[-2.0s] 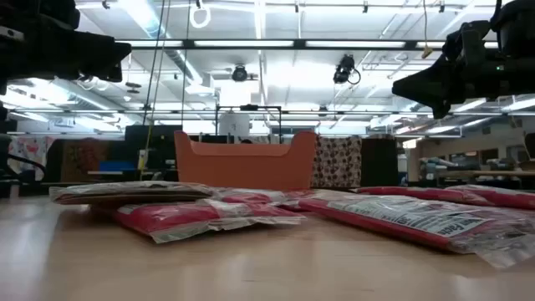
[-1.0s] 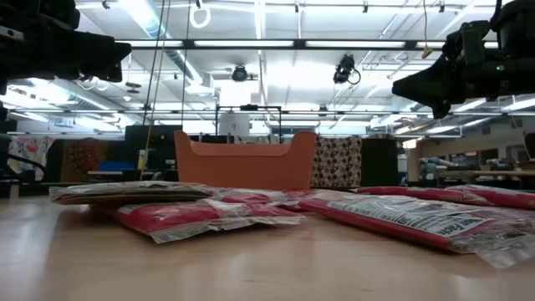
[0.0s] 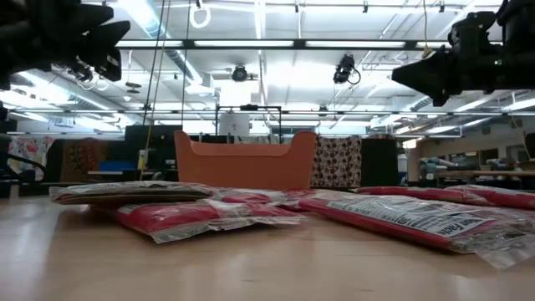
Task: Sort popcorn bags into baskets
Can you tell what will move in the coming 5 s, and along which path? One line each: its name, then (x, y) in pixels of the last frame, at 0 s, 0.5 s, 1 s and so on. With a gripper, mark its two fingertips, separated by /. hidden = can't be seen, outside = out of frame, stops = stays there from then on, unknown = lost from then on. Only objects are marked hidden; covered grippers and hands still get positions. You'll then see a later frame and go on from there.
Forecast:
red popcorn bag: (132, 193) (132, 193) (132, 193) (132, 193) (133, 193) (134, 192) (169, 148) (206, 108) (219, 132) (233, 156) hidden
robot's left gripper: (129, 25)/(115, 12) (135, 61)/(122, 46) (134, 101)/(106, 88) (129, 114)/(75, 130) (102, 142)/(33, 182) (121, 176)/(68, 218) (101, 203)/(93, 208) (211, 79)/(211, 79) (232, 110)/(232, 111) (230, 153)/(230, 154) (255, 138)/(253, 146)
robot's right gripper: (392, 71)/(391, 75) (394, 60)/(392, 67) (393, 50)/(391, 56) (398, 31)/(394, 38) (395, 32)/(392, 39) (394, 34)/(391, 40) (394, 34)/(391, 40) (393, 36)/(390, 42) (392, 36)/(390, 42) (388, 45)/(386, 51) (387, 47)/(385, 52)

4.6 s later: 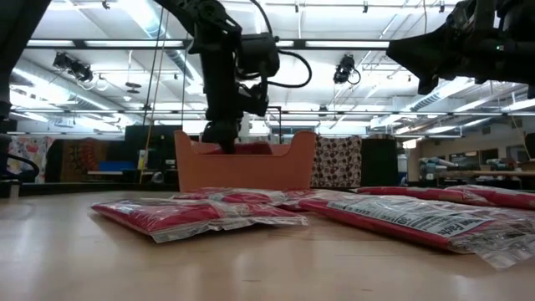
red popcorn bag: (192, 217) (192, 217) (192, 217) (192, 217) (195, 216) (196, 208) (183, 168) (219, 101) (239, 118) hidden hidden
robot's left gripper: (233, 153)/(233, 156) (259, 134)/(254, 143) (261, 115)/(248, 126) (176, 148)/(137, 152) (156, 206)/(115, 228) (160, 205)/(146, 216) (148, 149)/(147, 150) (201, 63)/(201, 64) (232, 114)/(232, 115) (234, 138)/(234, 142) (263, 122)/(259, 125)

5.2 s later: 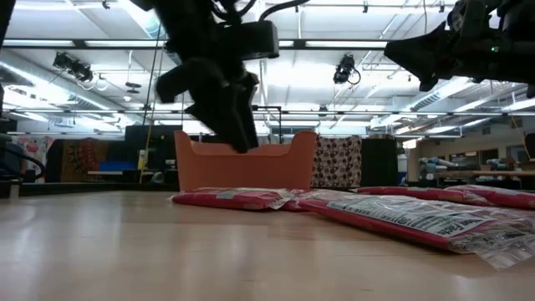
red popcorn bag: (232, 198) (232, 198) (237, 196) (240, 158) (244, 120) hidden hidden hidden hidden hidden hidden
red popcorn bag: (416, 222) (416, 222) (416, 222) (416, 222) (416, 222) (416, 222) (416, 222) (416, 222) (419, 222) (413, 198) (401, 166)
robot's left gripper: (258, 146)/(250, 153) (239, 184)/(217, 211) (219, 204)/(216, 207) (232, 138)/(232, 138) (236, 91)/(236, 92) (233, 142)/(234, 144) (270, 136)/(267, 141) (322, 158)/(313, 168) (355, 186)/(333, 212) (338, 219)/(335, 222) (315, 103)/(315, 103)

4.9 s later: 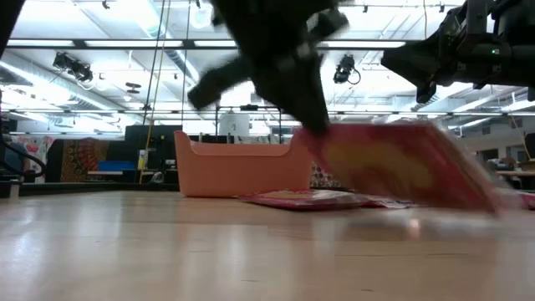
red popcorn bag: (304, 200) (304, 200) (304, 200) (304, 200) (304, 200) (304, 199) (305, 198) (302, 187) (281, 133) (251, 99) hidden
robot's left gripper: (329, 131)/(329, 131) (260, 68)/(260, 68) (239, 112)/(239, 112) (232, 141)/(230, 145) (270, 137)/(260, 142) (279, 178)/(264, 188) (272, 199)/(261, 210) (265, 204)/(264, 204) (262, 104)/(262, 104) (238, 79)/(238, 79) (227, 125)/(227, 125)

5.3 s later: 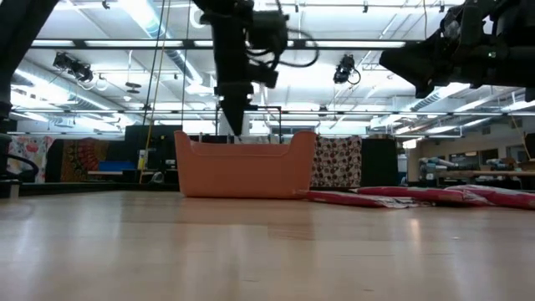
red popcorn bag: (362, 199) (362, 199) (364, 199) (365, 199) (366, 199) (357, 189) (304, 142) (271, 129) (251, 139) hidden hidden
robot's left gripper: (239, 134)/(240, 136) (305, 134)/(303, 138) (336, 171)/(330, 181) (333, 194)/(327, 206) (339, 187)/(331, 200) (330, 205)/(328, 207) (288, 152)/(288, 152) (232, 85)/(232, 85) (242, 125)/(242, 125) (236, 133)/(234, 135) (250, 115)/(247, 112)
robot's right gripper: (380, 56)/(379, 60) (380, 54)/(379, 59) (376, 54)/(375, 59) (377, 53)/(375, 57) (377, 52)/(375, 57) (377, 52)/(375, 57) (377, 51)/(376, 56) (379, 47)/(376, 53) (379, 48)/(376, 53) (379, 51)/(376, 56) (369, 122)/(369, 124)

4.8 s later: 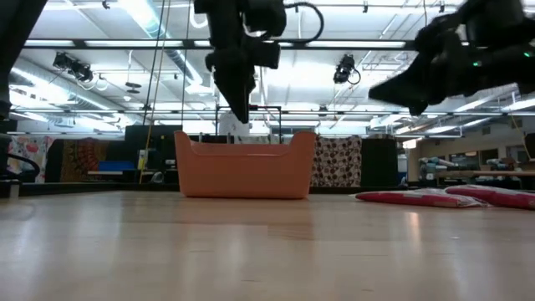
red popcorn bag: (419, 199) (419, 199) (419, 199) (419, 199) (420, 198) (416, 193) (344, 143) (264, 108) (248, 134) (249, 150) (249, 150)
robot's left gripper: (247, 123)/(245, 122) (249, 94)/(247, 92) (241, 71)/(241, 69) (235, 68)/(235, 65) (222, 79)/(221, 76) (218, 79)/(217, 76) (193, 54)/(191, 50) (191, 50)/(189, 45) (190, 56)/(188, 51) stops
robot's right gripper: (368, 93)/(367, 97) (373, 152)/(373, 151) (385, 163)/(387, 158) (391, 193)/(394, 184) (402, 204)/(406, 195) (412, 200)/(412, 200) (349, 130)/(349, 130) (257, 81)/(257, 81) (252, 129)/(252, 128) (293, 110)/(294, 107) (421, 155)/(423, 150)

